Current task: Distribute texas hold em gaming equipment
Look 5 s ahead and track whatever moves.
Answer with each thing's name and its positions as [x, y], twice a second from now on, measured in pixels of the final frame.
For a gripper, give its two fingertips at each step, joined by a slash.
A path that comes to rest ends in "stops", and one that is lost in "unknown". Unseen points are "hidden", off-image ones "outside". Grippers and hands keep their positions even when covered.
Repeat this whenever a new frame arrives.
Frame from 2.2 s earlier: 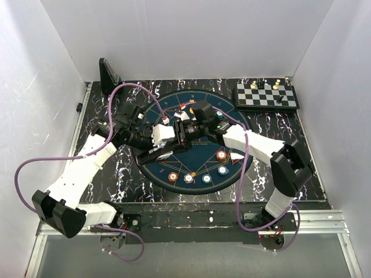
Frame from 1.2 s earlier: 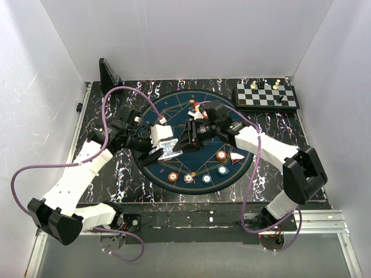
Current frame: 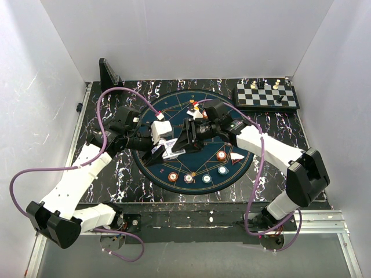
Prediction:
blue-backed playing card: [172, 148] [175, 148] [177, 144] [175, 142] [175, 142] [175, 144] [176, 146] [177, 146] [179, 143] [184, 141] [186, 137]
left gripper: [165, 154]/[162, 144] [166, 155]/[163, 144] [168, 155]/[164, 143] [168, 154]/[164, 142] [168, 155]/[164, 144] [168, 157]/[165, 145] [169, 160]/[165, 147] [169, 162]/[165, 148] [169, 162]/[165, 148] [168, 164]/[164, 150] [166, 168]/[161, 153]
right gripper: [172, 149]/[173, 152] [175, 149]/[177, 152] [174, 145]/[175, 148] [170, 144]/[171, 147] [168, 145]/[170, 148] [168, 147]/[170, 150] [168, 150]/[170, 153] [172, 150]/[174, 153] [178, 147]/[180, 149] [182, 146]/[183, 149] [184, 142]/[185, 144]

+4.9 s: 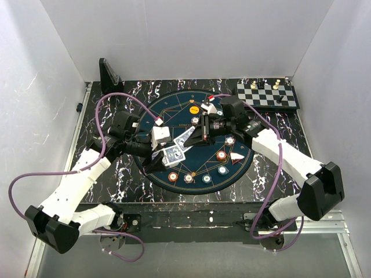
blue-backed playing card: [185, 139] [188, 123] hidden hidden hidden hidden hidden hidden hidden hidden hidden
right gripper: [184, 144]/[185, 147] [185, 128]/[186, 130] [161, 129]/[163, 131] [164, 132]/[169, 136] [165, 129]/[177, 137] [179, 133]/[190, 140] [171, 146]/[183, 151] [166, 153]/[179, 156] [171, 150]/[182, 153] [176, 147]/[185, 150] [177, 147]/[187, 151]

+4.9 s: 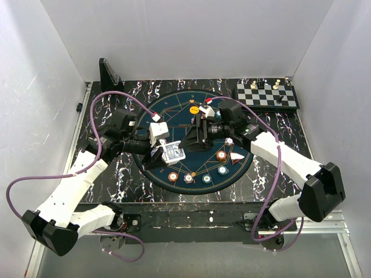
blue-backed playing card: [174, 151] [175, 148] [175, 146] [174, 145] [174, 146] [175, 147] [176, 147] stops
right gripper: [179, 146]/[188, 151] [164, 151]/[176, 155] [165, 149]/[172, 152] [166, 149]/[170, 151] [166, 148]/[169, 150] [167, 147]/[172, 151] [171, 148]/[177, 152] [176, 148]/[182, 152] [182, 146]/[186, 150] [186, 144]/[190, 149] [170, 150]/[177, 153]

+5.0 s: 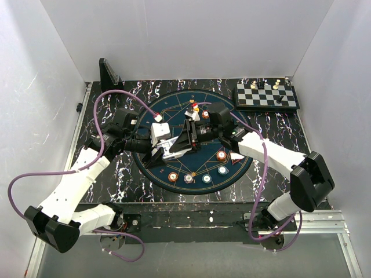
blue-backed playing card: [177, 145] [176, 142] [176, 142] [177, 145] [179, 145] [180, 145] [180, 144] [181, 144] [183, 141] stops
right gripper: [169, 150]/[176, 153] [169, 148]/[172, 151] [169, 149]/[172, 151] [169, 149]/[178, 153] [176, 149]/[182, 153] [182, 148]/[185, 151] [186, 149]/[189, 152] [188, 149]/[191, 152] [182, 141]/[191, 148] [185, 140]/[194, 146] [188, 140]/[193, 144]

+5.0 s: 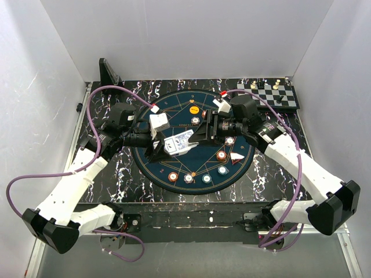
deck of blue-backed cards: [176, 146] [176, 146] [175, 146] [175, 146] [175, 146] [174, 147] [174, 147] [173, 148] [173, 148] [171, 150] [172, 155]
blue-backed playing card: [184, 140] [185, 140] [188, 139] [192, 138] [194, 136] [196, 133] [197, 129] [195, 117] [192, 104] [192, 109] [192, 113]
left gripper: [170, 157]/[163, 142] [170, 157]/[163, 142] [170, 157]/[163, 142] [170, 157]/[163, 142] [170, 158]/[163, 142] [170, 159]/[162, 143] [169, 159]/[161, 143] [169, 160]/[160, 144] [168, 160]/[160, 144] [167, 163]/[158, 146] [168, 166]/[159, 150]
right gripper: [188, 140]/[193, 144] [186, 138]/[189, 141] [191, 138]/[193, 141] [195, 138]/[197, 140] [198, 136]/[200, 139] [201, 133]/[202, 135] [203, 128]/[205, 131] [200, 115]/[202, 117] [197, 102]/[198, 104] [197, 101]/[203, 107] [198, 95]/[209, 106]

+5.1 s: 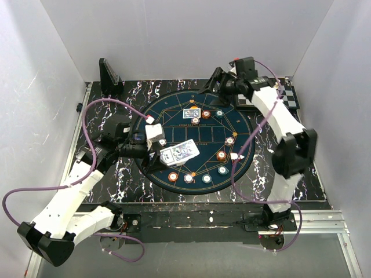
blue-backed playing card: [185, 151] [187, 150] [188, 149] [189, 148] [195, 147] [201, 147] [204, 147] [204, 148] [203, 148] [201, 148] [199, 150]
right gripper: [199, 93]/[211, 104] [195, 111]/[204, 120] [189, 128]/[195, 134] [182, 146]/[186, 148] [187, 147]/[190, 150] [194, 146]/[196, 148] [197, 146]/[199, 148] [199, 148]/[201, 151] [199, 151]/[202, 153] [199, 154]/[202, 155] [203, 155]/[207, 157]

